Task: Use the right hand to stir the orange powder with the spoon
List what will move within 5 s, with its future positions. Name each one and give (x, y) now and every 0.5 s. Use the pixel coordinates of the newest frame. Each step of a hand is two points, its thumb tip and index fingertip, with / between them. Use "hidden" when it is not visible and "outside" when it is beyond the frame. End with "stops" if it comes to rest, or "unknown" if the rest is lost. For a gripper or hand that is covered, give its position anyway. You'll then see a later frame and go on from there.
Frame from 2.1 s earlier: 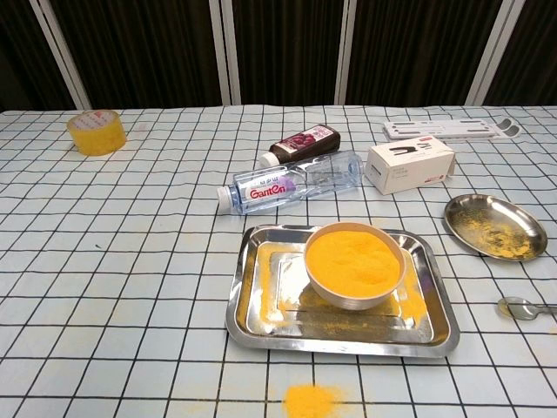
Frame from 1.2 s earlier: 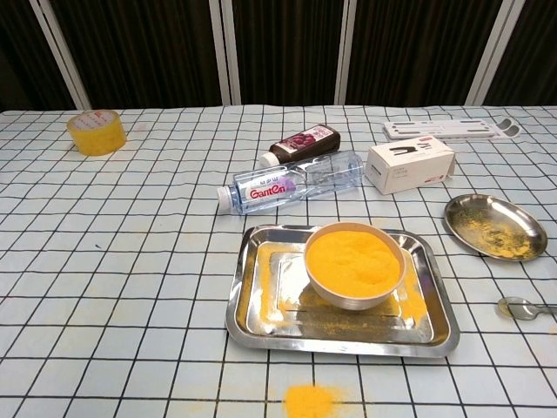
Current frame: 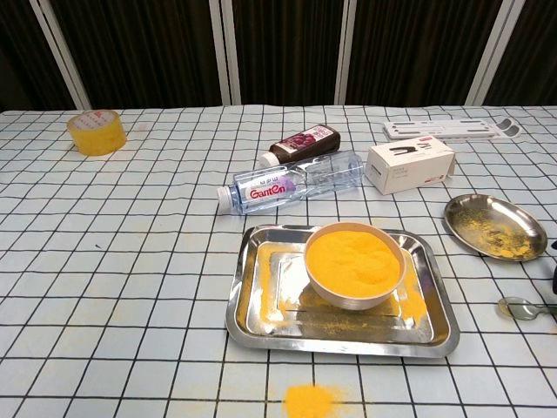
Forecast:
metal spoon: (547, 309) (547, 309) (547, 309) (547, 316) (545, 298) (517, 254) (456, 233) (412, 244) (400, 253) stops
right robot hand: (555, 324)/(555, 292) (555, 326)/(555, 298) outside (555, 325)/(555, 307) (555, 307)/(555, 290) (536, 263)/(534, 248) (481, 239)/(477, 227) (438, 247)/(434, 237) (428, 256)/(423, 245) (428, 253)/(420, 237) (433, 260)/(417, 230)

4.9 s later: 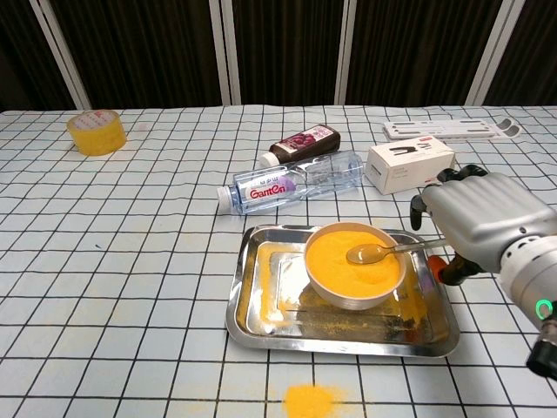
right robot hand: (432, 259)/(416, 228) (437, 264)/(422, 239) (441, 270)/(429, 249) (428, 259)/(411, 230) (424, 259)/(410, 236) (425, 262)/(413, 244) (425, 259)/(414, 245) (426, 258)/(417, 247) (427, 256)/(418, 249) (425, 256)/(415, 246) (427, 257)/(414, 245)

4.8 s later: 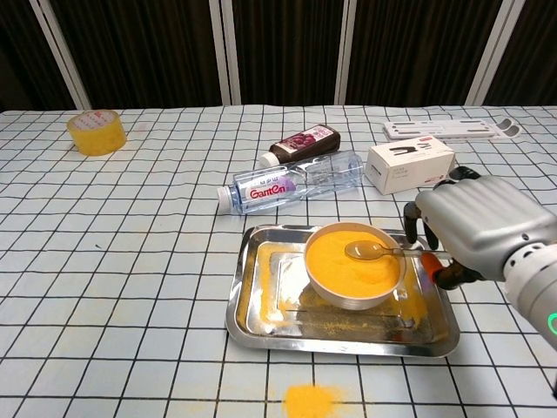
metal spoon: (399, 253) (399, 253) (399, 253) (399, 257) (401, 259) (401, 256) (404, 253) (401, 239) (393, 224) (396, 224) (404, 239)
right robot hand: (425, 254)/(412, 242) (431, 260)/(418, 248) (435, 259)/(421, 246) (436, 259)/(427, 251) (437, 254)/(429, 249) (438, 249)/(431, 248) (439, 238)/(433, 245) (439, 226)/(433, 237) (432, 215)/(427, 222) (426, 211)/(421, 215) (423, 225)/(417, 228)

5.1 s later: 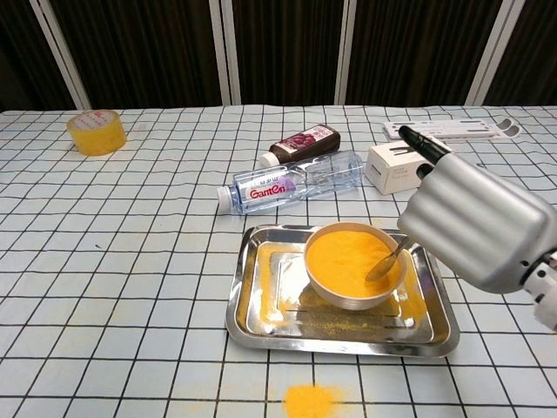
metal spoon: (405, 244) (401, 238) (386, 221) (414, 241) (404, 241) (391, 223) (386, 218) (379, 235) (375, 234) (377, 241) (377, 245)
right robot hand: (423, 229)/(417, 232) (419, 221)/(413, 224) (404, 206)/(398, 208) (433, 226)/(427, 228) (421, 227)/(415, 230) (412, 207)/(406, 210) (405, 203)/(399, 206) (396, 225)/(390, 228) (396, 219)/(390, 222) (398, 228)/(392, 232) (399, 232)/(393, 235)

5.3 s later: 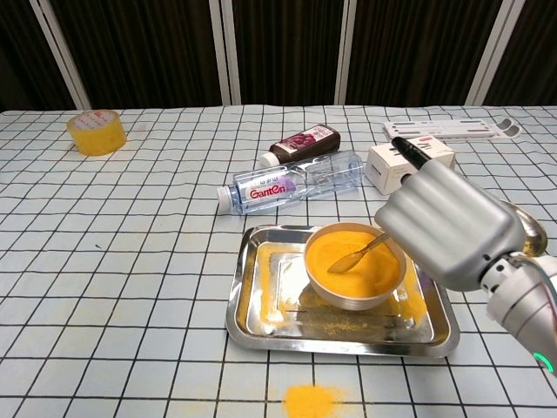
metal spoon: (375, 243) (378, 234) (386, 246) (392, 257) (391, 237) (403, 223) (404, 239) (390, 230) (395, 224) (405, 221) (414, 201)
right robot hand: (399, 228)/(393, 232) (405, 217)/(399, 220) (413, 229)/(407, 233) (419, 239)/(413, 244) (419, 220)/(413, 224) (435, 204)/(429, 209) (433, 220)/(426, 225) (413, 208)/(407, 213) (416, 203)/(410, 207) (424, 201)/(418, 206) (446, 177)/(440, 184)

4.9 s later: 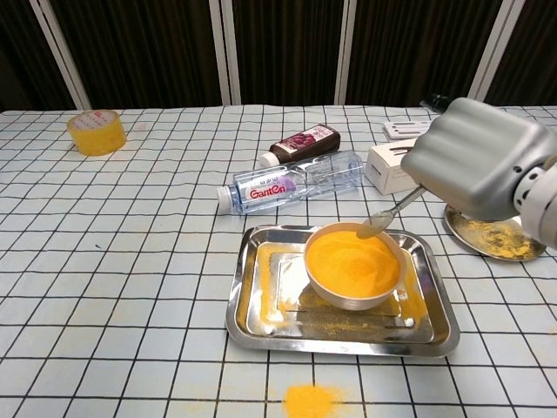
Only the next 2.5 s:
metal spoon: (400, 206) (471, 178) (519, 206) (520, 226) (526, 239) (525, 239)
right robot hand: (429, 181)/(423, 187) (514, 163)/(507, 169) (555, 199)/(554, 206) (555, 215)/(554, 224) (554, 236)/(527, 181) outside

